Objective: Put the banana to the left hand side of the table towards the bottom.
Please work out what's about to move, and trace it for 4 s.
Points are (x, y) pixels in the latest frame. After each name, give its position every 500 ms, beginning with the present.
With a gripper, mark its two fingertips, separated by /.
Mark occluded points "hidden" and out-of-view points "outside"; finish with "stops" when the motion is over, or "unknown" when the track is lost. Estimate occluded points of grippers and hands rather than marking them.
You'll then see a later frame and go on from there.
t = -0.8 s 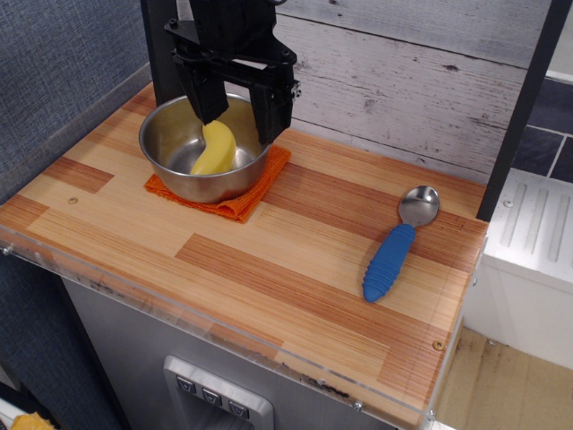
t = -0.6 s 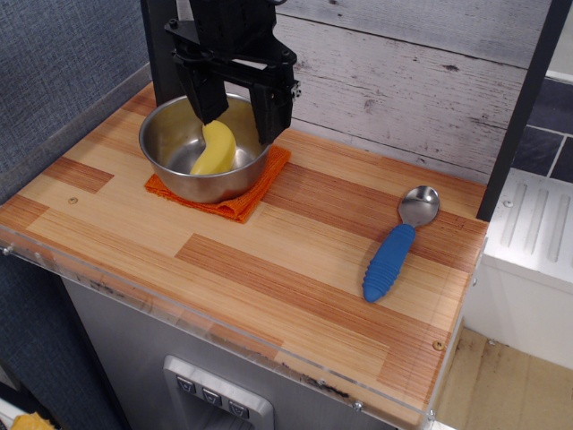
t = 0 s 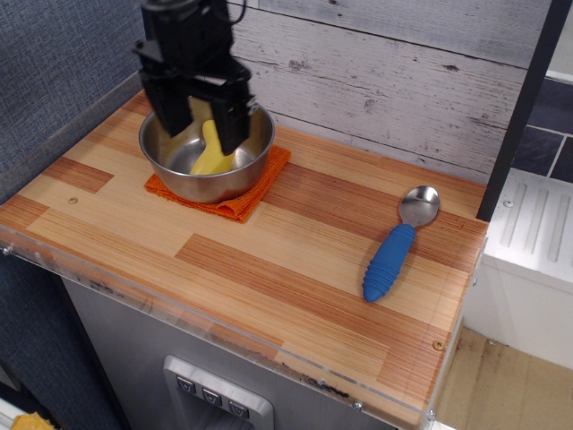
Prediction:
yellow toy banana: (214, 155) (214, 155) (214, 155) (213, 154) (150, 122) (77, 135) (66, 155) (73, 166) (84, 171)
black robot gripper: (176, 133)/(231, 151) (177, 140)/(229, 158) (183, 159)/(231, 171) (194, 161)/(233, 171) (136, 126)/(169, 137) (63, 140)/(93, 152) (52, 162)/(84, 176) (55, 174)/(90, 189) (40, 135)/(83, 151)

